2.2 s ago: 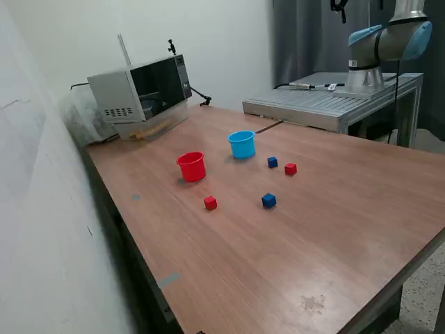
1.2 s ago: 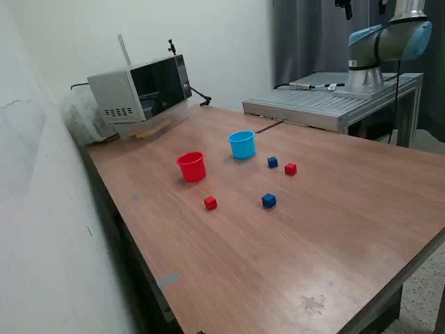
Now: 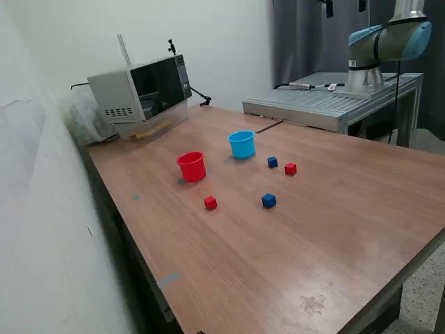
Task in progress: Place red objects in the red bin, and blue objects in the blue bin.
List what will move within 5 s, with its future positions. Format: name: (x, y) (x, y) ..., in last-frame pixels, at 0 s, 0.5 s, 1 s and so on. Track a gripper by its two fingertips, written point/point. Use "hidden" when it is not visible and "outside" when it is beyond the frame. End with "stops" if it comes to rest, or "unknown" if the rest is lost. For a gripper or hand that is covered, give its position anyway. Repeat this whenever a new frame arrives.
gripper: (331, 16)/(361, 11) (311, 31)/(339, 27) (291, 69)/(313, 69) (273, 103)/(288, 108) (272, 121)/(283, 128) (273, 131)/(283, 139) (274, 136)/(284, 145) (273, 141)/(283, 150) (272, 144)/(282, 154) (271, 148)/(281, 158) (270, 150)/(280, 160)

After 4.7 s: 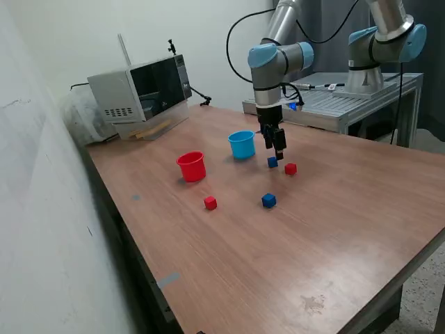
blue cube: (273, 162) (273, 162) (273, 162) (277, 154) (280, 136) (259, 125) (247, 124) (244, 128) (244, 136) hidden hidden
gripper: (270, 149)/(280, 159) (270, 150)/(280, 161) (273, 160)/(273, 160) (277, 160)/(277, 160) (286, 132)/(286, 132) (259, 123)/(259, 123) (248, 122)/(248, 122) (245, 122)/(245, 122) (243, 117)/(248, 121) (246, 111)/(256, 116) (267, 82)/(289, 83)

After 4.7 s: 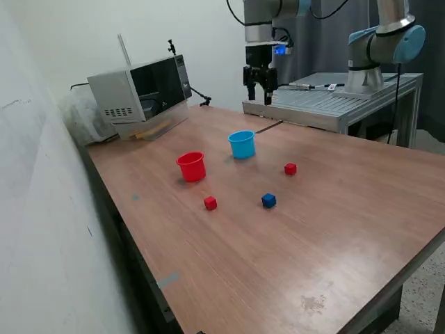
blue cube: (269, 200) (269, 200) (269, 200) (269, 200) (269, 200) (269, 200) (270, 200) (272, 189) (270, 139) (251, 123) (243, 122)
gripper: (253, 101)/(267, 105) (272, 74)/(297, 74) (255, 110)/(281, 113) (251, 160)/(275, 168) (257, 176)/(284, 185) (259, 187)/(286, 196) (272, 199)/(272, 199) (273, 192)/(273, 192) (276, 131)/(276, 131) (249, 121)/(249, 121) (244, 120)/(244, 120)

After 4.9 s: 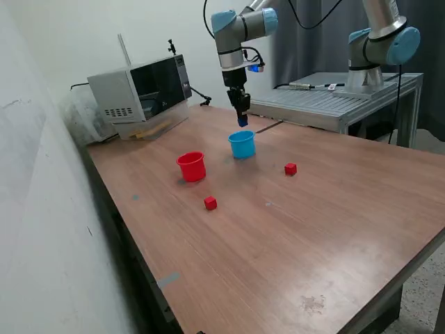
red cube: (291, 169) (291, 169) (291, 169) (291, 169) (291, 169) (291, 169) (291, 169) (291, 169) (290, 168) (288, 159) (264, 122)
gripper: (243, 120)/(243, 120) (246, 121)/(246, 121) (246, 103)/(261, 107) (283, 84)/(312, 84) (290, 115)/(320, 115) (289, 152)/(316, 155) (284, 162)/(309, 166) (275, 162)/(299, 167) (289, 169)/(289, 169) (291, 163)/(291, 163) (270, 115)/(270, 115)

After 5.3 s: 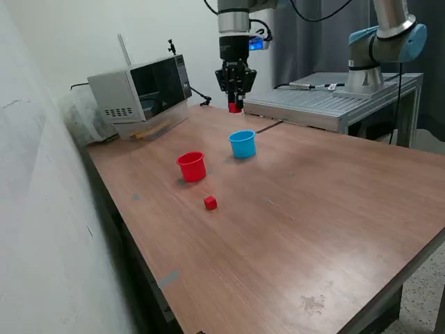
red cube: (235, 107) (202, 130) (196, 141) (191, 145) hidden hidden hidden hidden hidden hidden hidden
gripper: (236, 109)/(236, 109) (202, 132)/(202, 132) (197, 147)/(197, 147) (191, 146)/(191, 146) (187, 140)/(193, 145) (192, 108)/(206, 113) (225, 65)/(250, 65) (209, 103)/(232, 107) (201, 157)/(220, 165) (202, 178)/(221, 189) (205, 188)/(223, 199)

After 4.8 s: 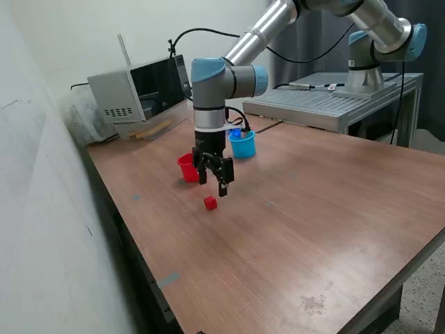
gripper: (204, 185)/(223, 196) (202, 189)/(220, 201) (199, 188)/(216, 200) (209, 199)/(209, 199) (210, 199)/(210, 199) (205, 191)/(205, 191) (204, 187)/(204, 187) (194, 182)/(217, 191) (195, 190)/(220, 196) (192, 192)/(217, 199) (206, 200)/(206, 200)

